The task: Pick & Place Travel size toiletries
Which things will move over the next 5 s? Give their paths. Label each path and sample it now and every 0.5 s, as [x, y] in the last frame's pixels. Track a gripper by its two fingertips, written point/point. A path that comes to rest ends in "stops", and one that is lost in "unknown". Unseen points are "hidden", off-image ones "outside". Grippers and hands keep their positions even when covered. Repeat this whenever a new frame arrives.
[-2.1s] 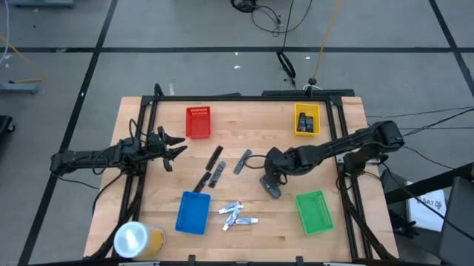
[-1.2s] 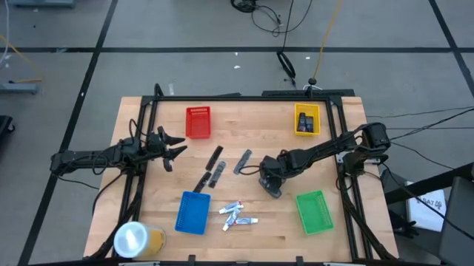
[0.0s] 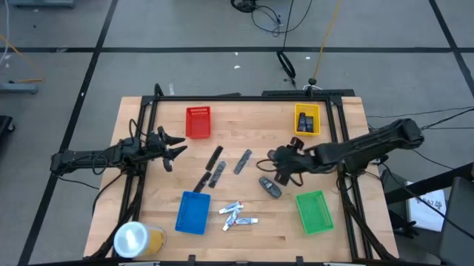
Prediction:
dark gray toiletry bottle: [274, 158] [286, 161] [294, 174] [300, 187] [304, 199] [308, 207] [313, 209] [312, 204] [310, 197] hidden hidden
green plastic basket: [314, 212] [314, 212] [314, 212] [314, 212] [314, 212] [314, 212] [314, 212] [314, 210] [313, 202] [311, 195] [311, 194]
robot's right gripper: [273, 163]/[277, 153] [282, 167]/[286, 157] [289, 175]/[290, 166] [299, 194]/[295, 185] [303, 211]/[299, 203] [308, 219]/[312, 212] [309, 216]/[315, 210] [310, 208]/[317, 203] [307, 197]/[314, 192] [306, 190]/[314, 185] [306, 194]/[314, 188]

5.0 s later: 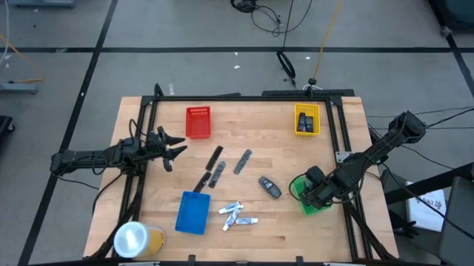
robot's right gripper: [306, 194]/[314, 188] [307, 196]/[315, 190] [306, 195]/[314, 189] [305, 190]/[311, 183] [298, 158]/[303, 149] [287, 150]/[291, 142] [286, 142]/[289, 134] [289, 150]/[289, 141] [281, 163]/[280, 152] [269, 180]/[270, 164] [264, 187]/[269, 175]

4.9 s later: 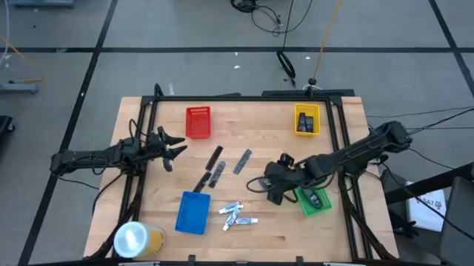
dark gray toiletry bottle: [270, 187] hidden hidden hidden hidden hidden hidden hidden [281, 171] [288, 177] [298, 184]
robot's right gripper: [264, 185]/[269, 172] [268, 192]/[275, 181] [267, 192]/[273, 180] [266, 192]/[271, 181] [267, 192]/[271, 182] [267, 192]/[271, 183] [266, 191]/[270, 182] [264, 184]/[269, 175] [274, 178]/[279, 168] [284, 177]/[288, 168] [292, 188]/[295, 181]

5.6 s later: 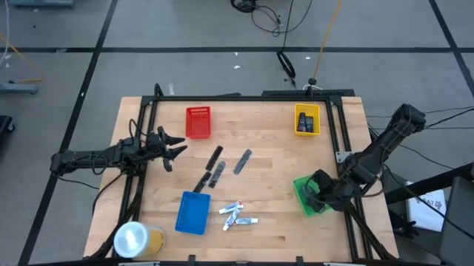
dark gray toiletry bottle: [312, 197] hidden hidden hidden hidden [303, 200] stops
robot's right gripper: [307, 204]/[313, 200] [305, 205]/[312, 200] [303, 201]/[310, 197] [299, 201]/[307, 196] [302, 202]/[309, 197] [299, 204]/[307, 198] [300, 206]/[308, 200] [301, 197]/[305, 192] [295, 173]/[296, 160] [300, 167]/[300, 153] [303, 166]/[303, 152]

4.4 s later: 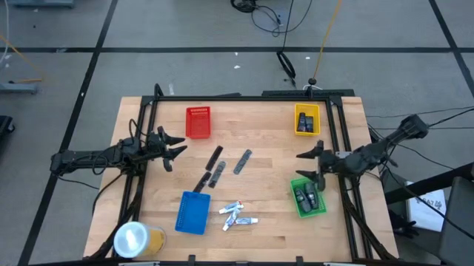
robot's left gripper: [186, 139]/[188, 146] [186, 139]/[188, 146] [186, 139]/[188, 146] [186, 139]/[188, 146] [186, 139]/[188, 146] [186, 139]/[188, 145] [186, 138]/[188, 143] [200, 137]/[201, 150] [237, 184]/[235, 200] [231, 199]/[232, 212] [228, 202]/[229, 214]
robot's right gripper: [297, 170]/[297, 156] [304, 162]/[304, 148] [303, 166]/[302, 154] [300, 159]/[300, 149] [297, 155]/[298, 147] [297, 151]/[299, 143] stops

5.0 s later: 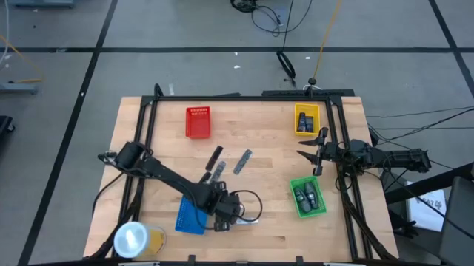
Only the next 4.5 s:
robot's left gripper: [228, 202]/[229, 214] [229, 204]/[230, 216] [231, 204]/[231, 209] [227, 196]/[227, 197] [218, 189]/[218, 190] [203, 206]/[203, 206] [191, 210]/[192, 210] [194, 211]/[194, 211] [191, 208]/[197, 213] [200, 208]/[206, 217]

